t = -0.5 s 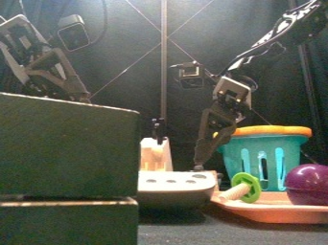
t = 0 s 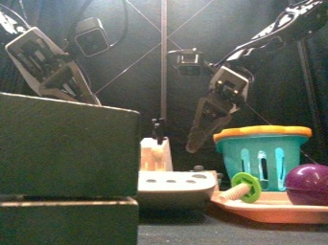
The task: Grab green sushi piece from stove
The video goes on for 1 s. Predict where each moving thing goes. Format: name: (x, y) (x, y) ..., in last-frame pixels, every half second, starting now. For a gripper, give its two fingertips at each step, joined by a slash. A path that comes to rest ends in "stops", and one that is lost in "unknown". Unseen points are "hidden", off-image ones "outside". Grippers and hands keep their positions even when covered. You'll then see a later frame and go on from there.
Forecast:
robot's left gripper: (116, 123)/(99, 106) (128, 151)/(115, 140) (136, 152)/(129, 145)
robot's right gripper: (190, 143)/(188, 147) (193, 136)/(189, 140) (195, 137)/(191, 141)

